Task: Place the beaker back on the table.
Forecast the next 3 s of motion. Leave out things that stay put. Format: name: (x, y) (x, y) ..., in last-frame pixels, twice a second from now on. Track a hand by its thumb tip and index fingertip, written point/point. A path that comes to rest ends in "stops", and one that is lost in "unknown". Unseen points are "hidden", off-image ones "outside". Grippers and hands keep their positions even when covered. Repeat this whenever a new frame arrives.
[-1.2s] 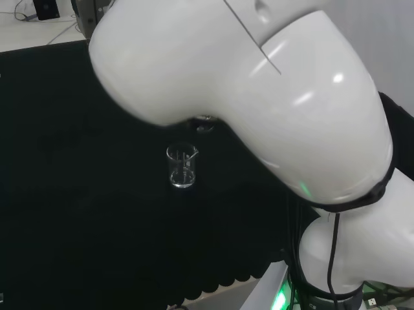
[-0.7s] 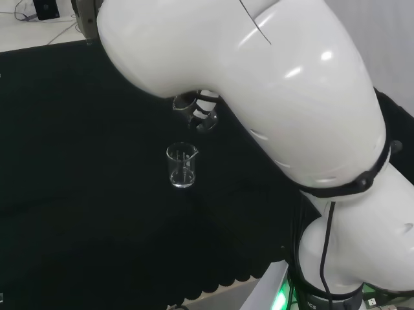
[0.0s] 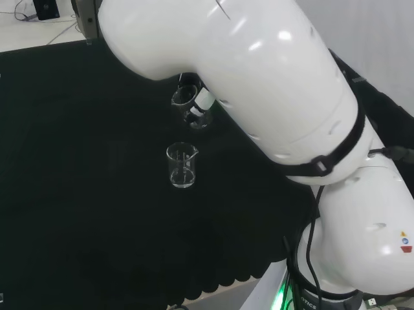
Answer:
clear glass beaker: (192, 107) (185, 105) (182, 115) stops
robot hand: (188, 119)/(193, 96) (181, 115)/(186, 94) (179, 124)/(183, 103) (180, 128)/(183, 106) (182, 129)/(183, 108) (186, 124)/(181, 106) (189, 121)/(180, 105)

